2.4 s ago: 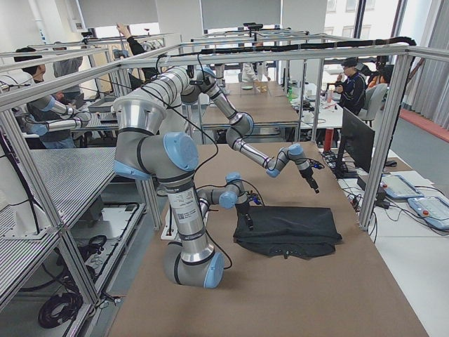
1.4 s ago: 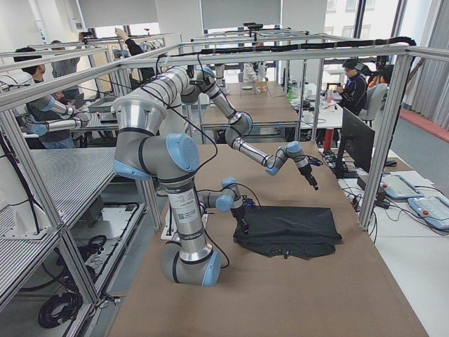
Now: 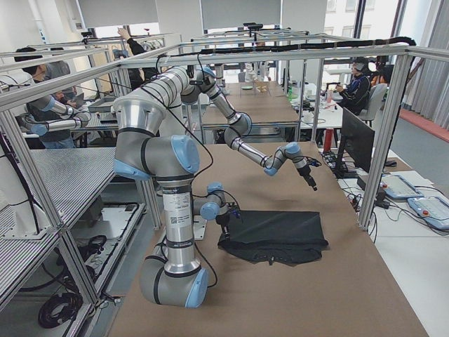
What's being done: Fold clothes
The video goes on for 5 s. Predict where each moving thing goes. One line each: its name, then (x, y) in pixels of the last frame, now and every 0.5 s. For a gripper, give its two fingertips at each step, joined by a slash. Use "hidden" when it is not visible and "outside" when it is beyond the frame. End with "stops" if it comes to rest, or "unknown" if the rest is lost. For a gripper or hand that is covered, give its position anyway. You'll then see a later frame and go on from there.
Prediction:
left gripper: (228, 239)/(227, 239) (242, 241)/(241, 240) (256, 242)/(255, 241) (270, 249)/(268, 248) (280, 254)/(279, 252) (279, 250)/(278, 249) (271, 248)/(269, 246) (243, 247)/(240, 244) (227, 248)/(223, 245) (223, 250)/(218, 247) (223, 249)/(220, 247)

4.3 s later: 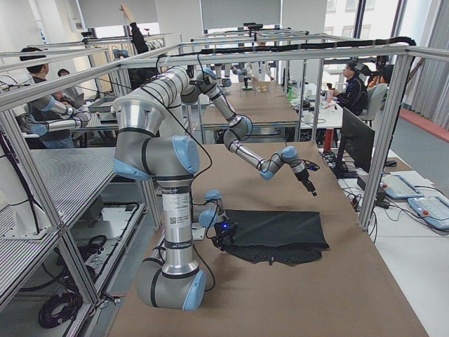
left gripper: (223, 251)/(217, 246) (223, 250)/(219, 247) (223, 248)/(220, 247) (224, 245)/(222, 244) (225, 242)/(224, 241) stops
right gripper: (315, 196)/(316, 194) (315, 196)/(317, 194) (315, 196)/(317, 194) (311, 194)/(309, 192) (306, 192)/(302, 189) (293, 191)/(286, 188) (255, 195)/(249, 193) (241, 203)/(236, 201) (229, 210)/(225, 209) stops

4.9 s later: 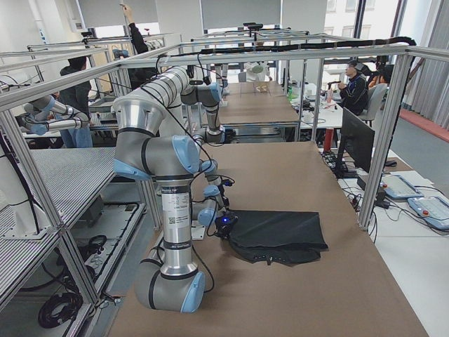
black shirt: (274, 235) (274, 235) (273, 234) (270, 233) (279, 235) (287, 236) (293, 237) (300, 238) stops
left gripper: (227, 240)/(226, 239) (227, 238)/(226, 237) (227, 234)/(225, 234) (233, 226)/(231, 225) (264, 228)/(263, 228) (289, 232)/(288, 231) (307, 237)/(306, 236) (325, 243)/(323, 241) (323, 246)/(322, 244) (318, 250)/(316, 246) (329, 253)/(327, 250)
right gripper: (228, 210)/(226, 209) (227, 206)/(226, 205) (227, 200)/(225, 200) (231, 188)/(229, 188) (261, 189)/(260, 188) (284, 188)/(282, 188) (298, 188)/(295, 188) (313, 187)/(308, 188) (315, 190)/(308, 191) (315, 195)/(305, 194) (313, 193)/(304, 193)

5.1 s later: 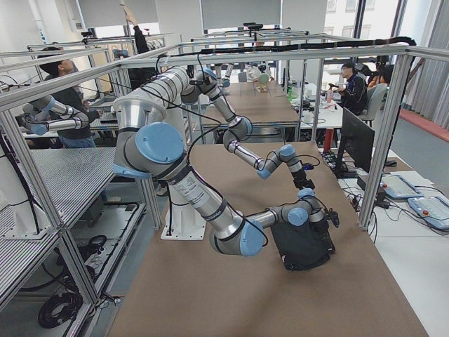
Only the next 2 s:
left gripper: (333, 253)/(330, 251) (352, 281)/(352, 276) (371, 308)/(373, 301) outside outside
right gripper: (313, 192)/(304, 192) (309, 184)/(304, 183) (305, 175)/(304, 173) (298, 161)/(298, 159) (289, 145)/(290, 143)

